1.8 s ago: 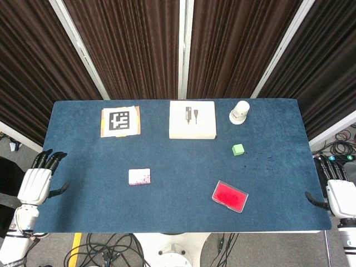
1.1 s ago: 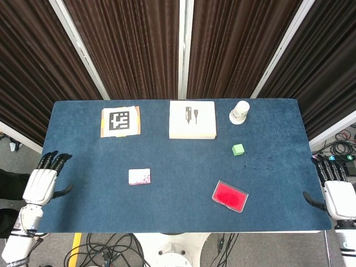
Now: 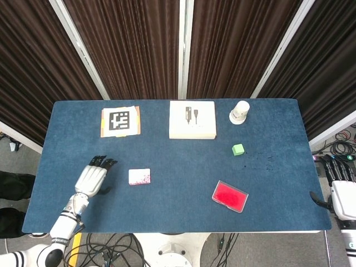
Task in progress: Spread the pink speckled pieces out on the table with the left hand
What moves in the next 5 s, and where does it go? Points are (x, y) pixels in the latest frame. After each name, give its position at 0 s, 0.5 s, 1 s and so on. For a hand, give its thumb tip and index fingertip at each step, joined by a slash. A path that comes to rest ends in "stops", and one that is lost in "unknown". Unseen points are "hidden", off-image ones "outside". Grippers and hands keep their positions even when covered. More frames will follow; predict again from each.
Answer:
left robot hand: (110, 187)/(117, 161) (125, 187)/(132, 162) (130, 186)/(137, 163) (134, 185)/(142, 163) (136, 185)/(144, 163) (136, 185)/(142, 165) (137, 185)/(142, 167) (138, 184)/(142, 167) (138, 184)/(142, 167) stops

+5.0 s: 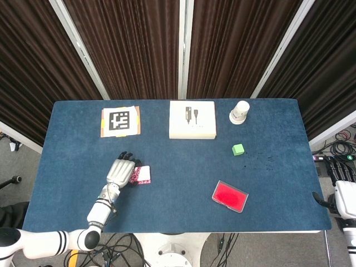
pink speckled cards: (139, 174) (133, 166) (123, 159) (118, 155) stops
left robot hand: (137, 182)/(140, 165) (131, 175)/(133, 157) (122, 169)/(123, 151) (118, 165)/(118, 147) (125, 172)/(128, 152) (136, 185)/(142, 164) (138, 186)/(141, 167) stops

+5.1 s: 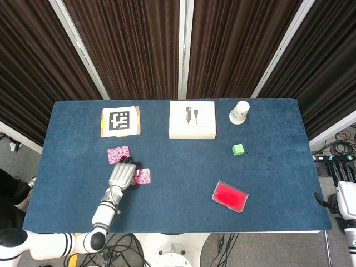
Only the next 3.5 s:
pink speckled cards: (140, 176) (139, 176) (139, 175) (142, 169) (150, 160) (155, 157) stops
left robot hand: (139, 184)/(141, 167) (139, 184)/(141, 167) (140, 184)/(141, 167) (143, 177)/(144, 160) (150, 169)/(151, 152) (154, 165)/(157, 144) (141, 161)/(146, 139) (130, 159)/(136, 137)

